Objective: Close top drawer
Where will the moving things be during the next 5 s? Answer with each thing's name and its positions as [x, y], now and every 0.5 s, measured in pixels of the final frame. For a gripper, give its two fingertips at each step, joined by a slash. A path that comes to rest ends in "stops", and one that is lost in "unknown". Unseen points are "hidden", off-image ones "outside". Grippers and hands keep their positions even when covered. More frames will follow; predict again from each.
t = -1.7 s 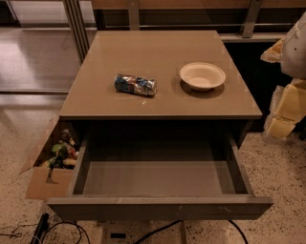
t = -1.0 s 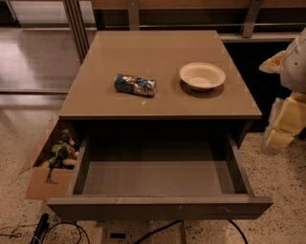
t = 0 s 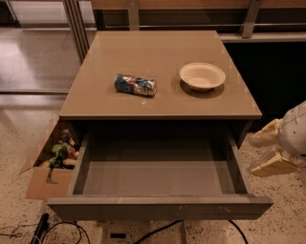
grey top drawer: [159, 168] [159, 168] [159, 168] [159, 168] [159, 168] [159, 168] [159, 168] [159, 168] [159, 168] [159, 161] [160, 154]
robot gripper with yellow fingers: [250, 141]/[249, 171] [248, 165]/[249, 177] [247, 176]/[248, 182] [241, 183]/[242, 189] [229, 199]/[229, 204] [214, 209]/[215, 214] [204, 217]/[205, 222] [198, 223]/[199, 228] [198, 223]/[199, 228] [196, 205]/[197, 232] [194, 186]/[194, 236]

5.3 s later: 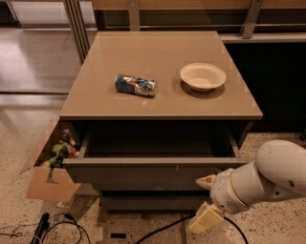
grey top drawer: [159, 143] [159, 138] [159, 137] [159, 137] [159, 137] [159, 137] [159, 138] [159, 138] [159, 139] [159, 142] [159, 148]
robot gripper with yellow fingers: [197, 182]/[191, 229] [189, 171]/[185, 191] [183, 146]/[183, 150] [186, 142]/[182, 158] [197, 142]/[186, 190] [199, 142]/[187, 200] [190, 144]/[178, 197] [188, 145]/[175, 198] [187, 147]/[174, 189] [185, 152]/[174, 184] [180, 162]/[175, 197]

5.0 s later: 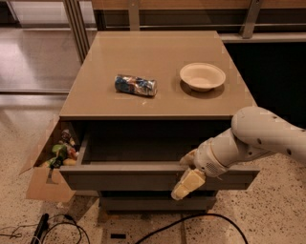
robot gripper with yellow fingers: [180, 162]/[175, 197] [188, 141]/[177, 186] [199, 125]/[186, 175] [203, 142]/[195, 200] [206, 184]/[207, 242] [198, 198]/[199, 229] [191, 211]/[191, 215] [183, 198]/[183, 202] [181, 191]/[182, 195] [180, 183]/[181, 187] [181, 175]/[181, 179]

